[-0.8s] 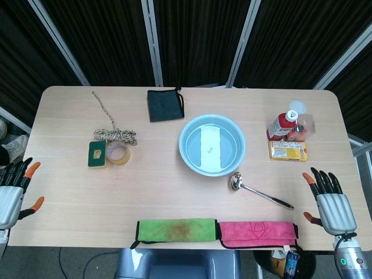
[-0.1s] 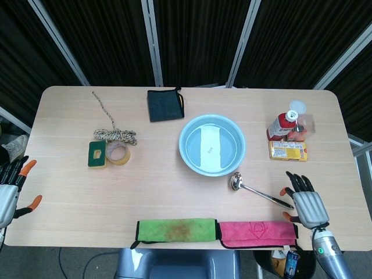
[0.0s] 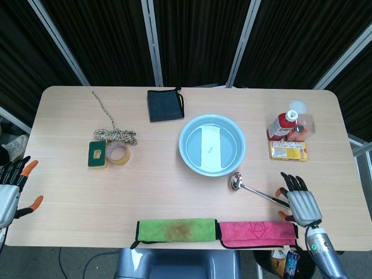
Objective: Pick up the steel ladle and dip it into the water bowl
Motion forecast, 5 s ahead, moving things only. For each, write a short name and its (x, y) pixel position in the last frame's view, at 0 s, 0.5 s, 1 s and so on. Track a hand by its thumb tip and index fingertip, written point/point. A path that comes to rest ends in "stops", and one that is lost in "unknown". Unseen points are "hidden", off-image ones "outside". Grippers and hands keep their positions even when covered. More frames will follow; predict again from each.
steel ladle with black handle: (260, 192) (260, 192) (260, 192) (260, 192) (260, 192) (260, 195) (262, 199) (267, 201) (272, 201) (275, 197) (272, 186)
right robot hand: (279, 212)/(277, 195) (269, 206)/(266, 192) (269, 205)/(266, 192) (268, 204)/(265, 192) (267, 202)/(263, 192) (266, 199)/(262, 194) (268, 200)/(265, 194) (275, 201)/(273, 195) (284, 201)/(282, 195) (288, 198)/(286, 193) (286, 188)/(284, 181)

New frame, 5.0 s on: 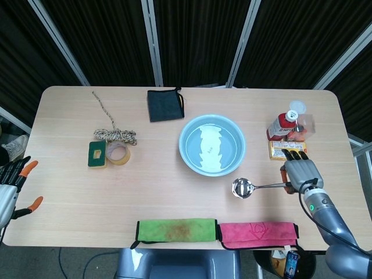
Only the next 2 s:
steel ladle with black handle: (272, 186) (259, 172) (246, 161) (234, 159) (233, 160)
left robot hand: (42, 197)/(37, 162) (39, 194)/(33, 159) (35, 192)/(28, 157) (33, 189)/(24, 153) (33, 188)/(24, 153)
right robot hand: (286, 188)/(284, 181) (272, 174)/(270, 168) (259, 162)/(257, 156) (248, 158)/(246, 153) (246, 160)/(244, 155)

